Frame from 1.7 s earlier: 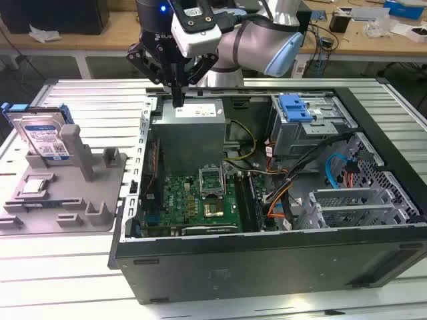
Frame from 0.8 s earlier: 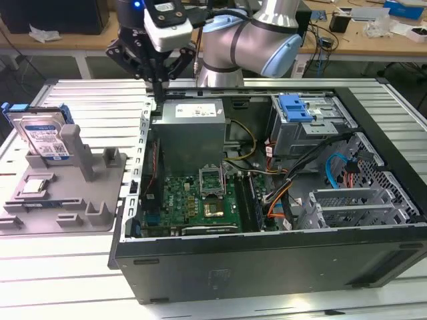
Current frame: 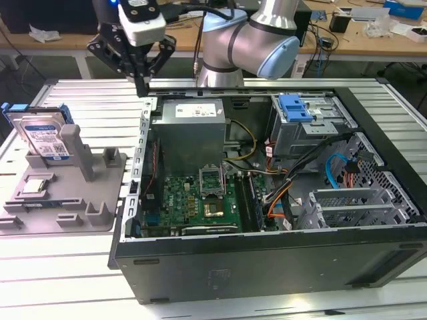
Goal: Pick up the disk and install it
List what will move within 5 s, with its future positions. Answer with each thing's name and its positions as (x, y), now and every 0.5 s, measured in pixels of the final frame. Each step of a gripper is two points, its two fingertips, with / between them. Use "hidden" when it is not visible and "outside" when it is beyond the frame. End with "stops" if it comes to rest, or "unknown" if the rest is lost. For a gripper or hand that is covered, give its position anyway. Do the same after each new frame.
gripper: (143, 94)/(142, 94) (129, 91)/(128, 91) (116, 88)/(116, 88) (100, 84)/(99, 84) (83, 82)/(83, 82) (63, 80)/(63, 80) (49, 79)/(48, 79) (34, 79)/(33, 79) (21, 79)/(21, 79) stops

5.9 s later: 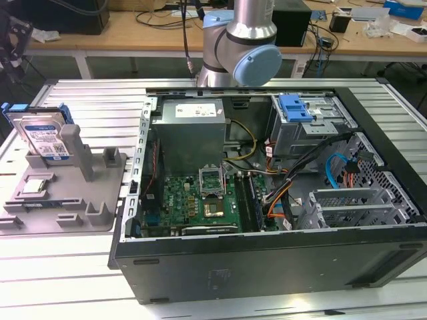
gripper: (20, 79)/(19, 79) (18, 79)/(18, 79) (17, 80)/(16, 80) (20, 79)/(12, 81) (25, 76)/(3, 84) (24, 76)/(3, 85) (22, 76)/(3, 86) (21, 77)/(3, 87) (19, 77)/(4, 88) stops

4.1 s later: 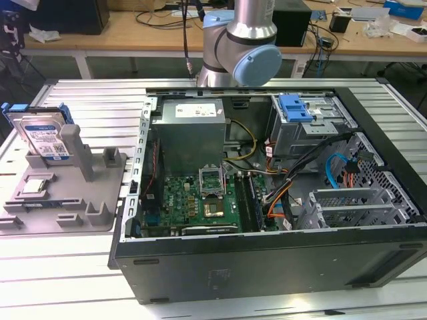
gripper: (19, 77)/(4, 88) (17, 78)/(5, 89) (17, 78)/(6, 90) (17, 79)/(6, 90) (18, 79)/(7, 90) (17, 81)/(6, 92) (18, 84)/(8, 96) (19, 86)/(9, 97) (20, 87)/(10, 98) stops

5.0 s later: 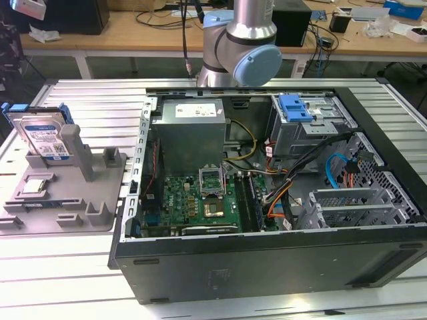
gripper: (21, 90)/(11, 101) (22, 91)/(12, 102) (22, 93)/(13, 105) (23, 94)/(13, 106) (24, 96)/(14, 108) (25, 98)/(15, 110) (26, 100)/(16, 112) (27, 102)/(18, 114) (28, 104)/(19, 116) (29, 106)/(20, 118) (31, 108)/(22, 120)

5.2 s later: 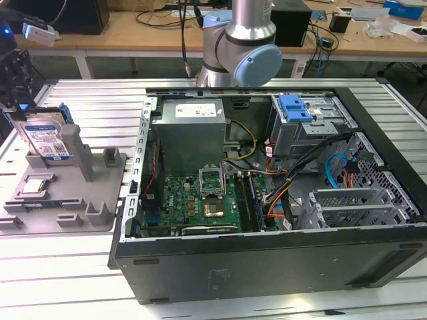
gripper: (31, 108)/(22, 120) (31, 110)/(22, 122) (32, 112)/(23, 123) (32, 112)/(23, 124) (32, 114)/(24, 126) (32, 114)/(24, 126) stops

